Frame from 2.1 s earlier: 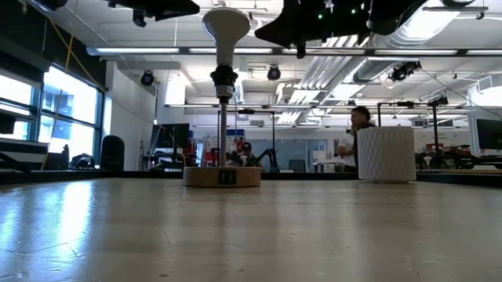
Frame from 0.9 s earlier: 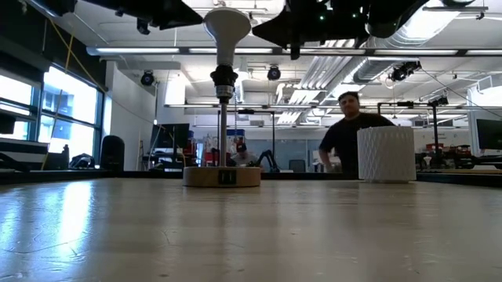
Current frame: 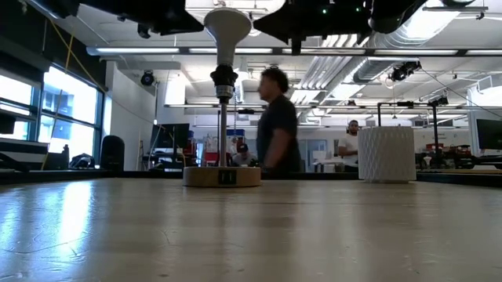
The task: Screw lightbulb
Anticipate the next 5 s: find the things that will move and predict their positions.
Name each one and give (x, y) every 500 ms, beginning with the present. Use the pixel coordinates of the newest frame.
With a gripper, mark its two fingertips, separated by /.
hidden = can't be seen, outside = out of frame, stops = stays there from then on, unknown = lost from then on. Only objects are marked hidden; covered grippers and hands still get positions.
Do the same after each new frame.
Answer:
robot's left gripper: (202, 29)/(202, 29) (199, 17)/(199, 17) (201, 31)/(201, 31) (201, 14)/(201, 14) (195, 32)/(195, 32) (190, 23)/(190, 23) (194, 27)/(194, 27) (197, 18)/(197, 18) (197, 38)/(197, 38) (196, 23)/(196, 23) (193, 35)/(193, 35)
robot's right gripper: (253, 23)/(254, 24) (257, 35)/(257, 36) (250, 8)/(250, 9) (256, 32)/(256, 33) (247, 0)/(247, 2) (255, 42)/(255, 43) (241, 21)/(241, 22) (255, 25)/(255, 26) (236, 4)/(236, 5) (250, 30)/(251, 31) (244, 8)/(244, 9)

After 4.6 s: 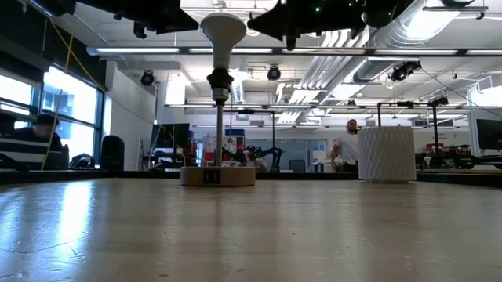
robot's left gripper: (197, 26)/(197, 26) (191, 28)/(191, 28) (199, 26)/(199, 26) (198, 43)/(198, 43) (198, 21)/(198, 21) (200, 46)/(200, 46) (200, 28)/(200, 28) (201, 41)/(201, 41) (199, 21)/(199, 21) (201, 39)/(201, 39) (203, 17)/(203, 17)
robot's right gripper: (247, 22)/(248, 23) (250, 26)/(250, 26) (243, 29)/(244, 30) (235, 4)/(235, 5) (248, 28)/(249, 28) (242, 4)/(242, 5) (247, 33)/(247, 34) (237, 18)/(238, 19) (248, 32)/(249, 32) (239, 17)/(239, 18) (253, 32)/(254, 32)

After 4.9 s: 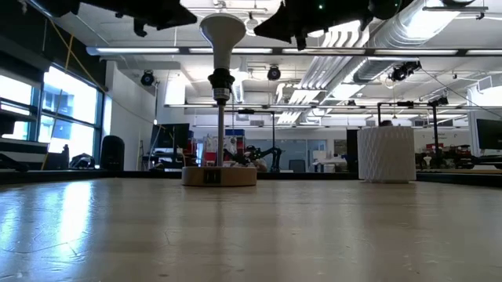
robot's left gripper: (197, 20)/(197, 20) (205, 30)/(205, 30) (199, 35)/(199, 35) (204, 32)/(204, 32) (201, 43)/(201, 43) (200, 26)/(200, 26) (200, 42)/(200, 42) (197, 28)/(197, 28) (204, 37)/(204, 37) (196, 44)/(196, 44) (199, 28)/(199, 28)
robot's right gripper: (254, 31)/(254, 32) (242, 20)/(242, 21) (254, 36)/(255, 37) (250, 26)/(250, 27) (244, 7)/(244, 8) (252, 36)/(253, 37) (239, 15)/(239, 16) (252, 41)/(252, 42) (246, 21)/(246, 22) (249, 15)/(250, 16) (247, 39)/(247, 40)

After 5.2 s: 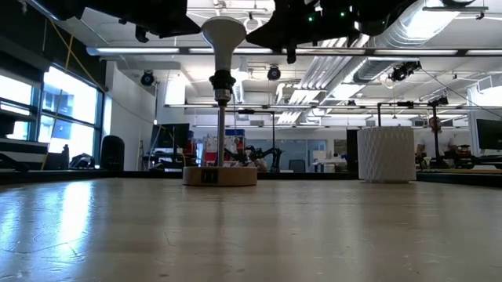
robot's left gripper: (200, 31)/(200, 31) (202, 38)/(202, 38) (192, 31)/(192, 31) (201, 26)/(201, 26) (206, 35)/(206, 35) (196, 13)/(196, 13) (201, 26)/(201, 26) (193, 15)/(193, 15) (202, 27)/(202, 27) (197, 38)/(197, 38) (199, 27)/(199, 27)
robot's right gripper: (245, 37)/(246, 37) (239, 28)/(240, 29) (249, 32)/(250, 33) (247, 30)/(247, 31) (243, 14)/(243, 15) (256, 21)/(256, 22) (242, 18)/(242, 19) (244, 1)/(244, 1) (244, 28)/(244, 29) (239, 10)/(239, 11) (249, 32)/(250, 33)

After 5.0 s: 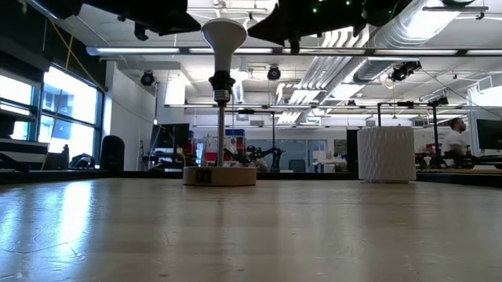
robot's left gripper: (200, 28)/(200, 28) (197, 43)/(197, 43) (200, 34)/(200, 34) (200, 46)/(200, 46) (185, 36)/(185, 36) (185, 51)/(185, 51) stops
robot's right gripper: (248, 32)/(248, 32) (239, 18)/(239, 19) (249, 35)/(249, 36) (243, 21)/(243, 22) (258, 51)/(258, 52) (265, 62)/(266, 63) (264, 52)/(264, 53) stops

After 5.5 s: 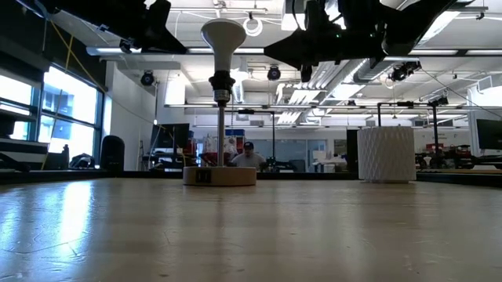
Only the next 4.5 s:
robot's left gripper: (185, 51)/(185, 51) (185, 51)/(185, 51) (185, 51)/(185, 51) (185, 50)/(185, 50) (206, 29)/(206, 29) (197, 20)/(197, 20) (182, 35)/(182, 35) (200, 30)/(200, 30) (184, 37)/(184, 37) (200, 31)/(200, 31)
robot's right gripper: (264, 51)/(264, 52) (263, 49)/(263, 50) (261, 46)/(261, 47) (263, 43)/(263, 44) (260, 45)/(260, 45) (240, 33)/(240, 34) (238, 24)/(238, 25) (245, 28)/(246, 28) stops

